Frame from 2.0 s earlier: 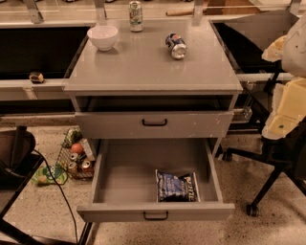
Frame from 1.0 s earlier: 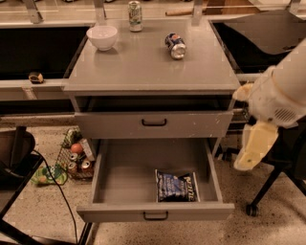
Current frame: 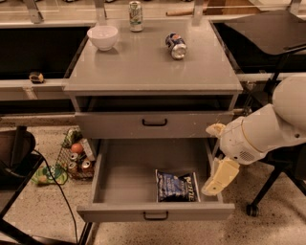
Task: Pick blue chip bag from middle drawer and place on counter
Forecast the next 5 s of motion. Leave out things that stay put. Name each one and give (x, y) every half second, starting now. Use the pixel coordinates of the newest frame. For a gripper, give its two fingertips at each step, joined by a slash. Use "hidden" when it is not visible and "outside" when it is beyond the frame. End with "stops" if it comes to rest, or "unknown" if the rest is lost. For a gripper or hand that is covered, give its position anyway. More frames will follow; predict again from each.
blue chip bag: (177, 188) (177, 188) (177, 188) (177, 188) (177, 188) (177, 188) (177, 188) (177, 187) (177, 185) (179, 182) (182, 177)
robot gripper: (207, 130)/(204, 192) (198, 138)/(196, 194) (189, 145)/(189, 195) (183, 151)/(183, 196) (181, 152)/(181, 195) (179, 154)/(179, 195) (178, 157)/(178, 195) (177, 160)/(178, 195) (177, 166)/(177, 193) (179, 168)/(178, 189) (185, 165)/(183, 184)

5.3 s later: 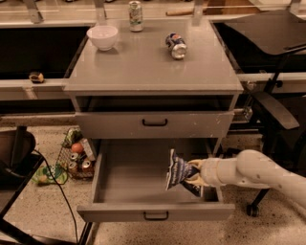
blue chip bag: (185, 173) (188, 174) (192, 167) (196, 143) (201, 116) (202, 112) (198, 93) (191, 55) (194, 27) (191, 28) (183, 36)
robot gripper: (188, 163)/(185, 180) (193, 164)/(189, 181) (196, 156)/(193, 175) (197, 132)/(197, 153) (202, 104)/(204, 126) (202, 100)/(204, 123) (198, 79)/(200, 103) (192, 42)/(192, 68) (196, 12)/(196, 41) (193, 14)/(192, 42) (185, 20)/(184, 46)

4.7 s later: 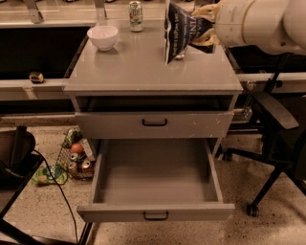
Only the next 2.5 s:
blue chip bag: (189, 29) (182, 39) (179, 48) (179, 52) (180, 56) (180, 58)
robot gripper: (192, 14)/(191, 42) (184, 23)/(183, 49) (182, 33)/(179, 57) (182, 32)/(180, 58) stops

